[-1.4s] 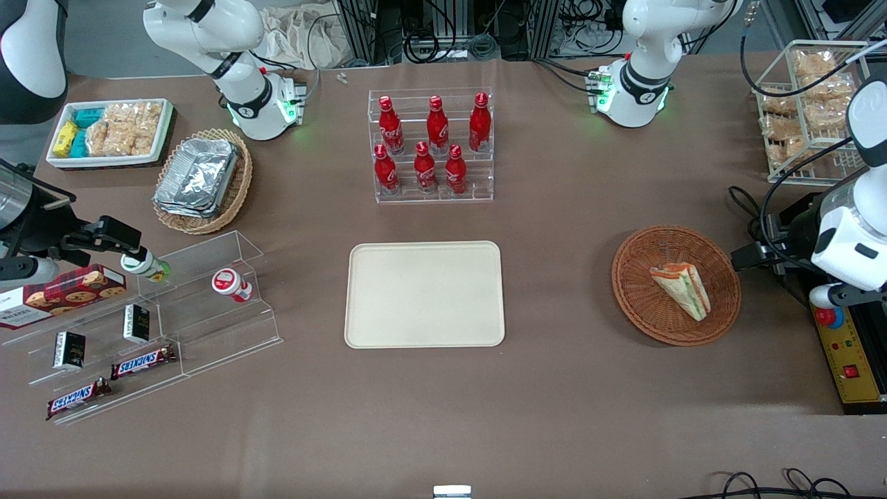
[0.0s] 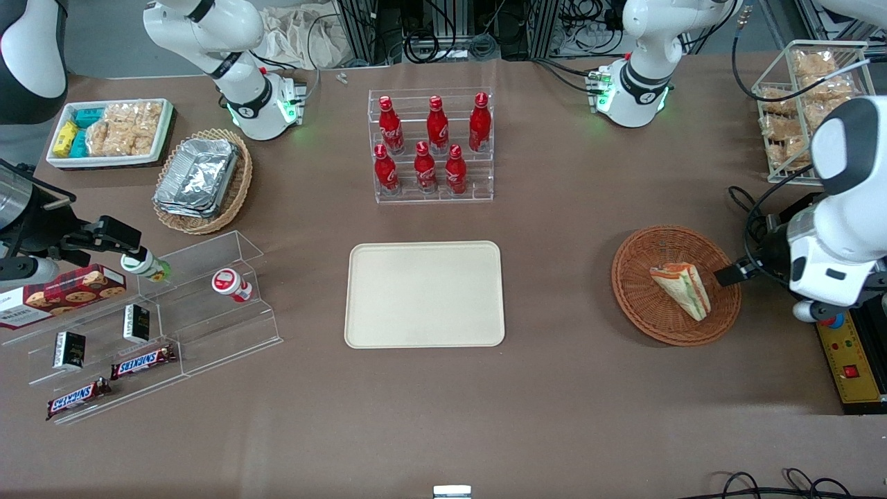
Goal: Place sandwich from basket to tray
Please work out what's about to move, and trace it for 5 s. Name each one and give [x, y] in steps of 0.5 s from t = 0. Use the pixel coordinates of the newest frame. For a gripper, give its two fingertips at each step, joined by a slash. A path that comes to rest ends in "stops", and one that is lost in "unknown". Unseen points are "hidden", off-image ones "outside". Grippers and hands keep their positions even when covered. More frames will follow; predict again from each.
wrapped triangular sandwich: [682, 288] [682, 288] [682, 288] [682, 288] [682, 288] [682, 290] [682, 290] [690, 282] [682, 275] [629, 274] [565, 281]
gripper: [719, 281]/[759, 260] [698, 293]/[732, 272] [690, 294]/[721, 273] [683, 299]/[708, 275] [676, 301]/[697, 274] [674, 296]/[687, 279] [679, 294]/[685, 286] [690, 284]/[695, 280] [686, 272]/[692, 267] [626, 264]/[634, 262] [539, 270]/[547, 269]

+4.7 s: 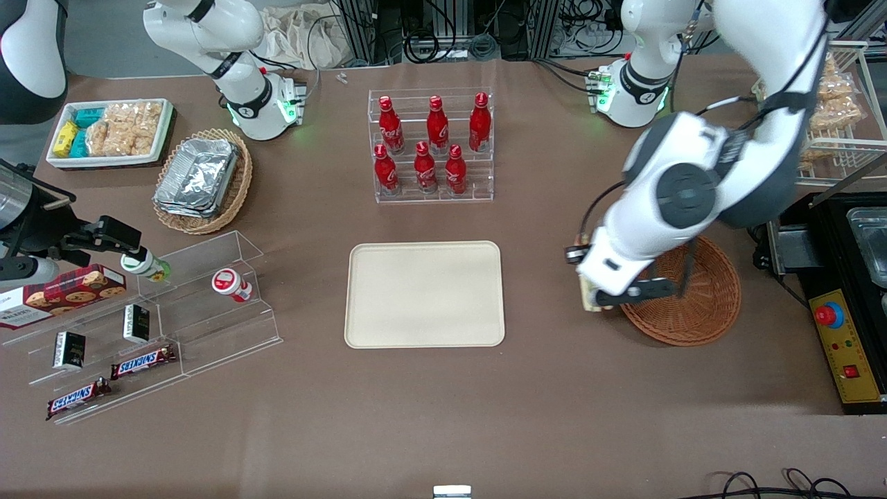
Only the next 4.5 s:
wrapped triangular sandwich: [595, 276] [539, 285] [485, 294] stops
gripper: [586, 263]/[594, 262] [504, 274]/[511, 273] [478, 282]/[484, 282] [476, 288]/[482, 288] [474, 288]/[482, 288] [463, 294]/[495, 292] [490, 301]/[530, 296] [575, 321]/[618, 306] [627, 301]/[673, 281] [671, 283]/[720, 267]

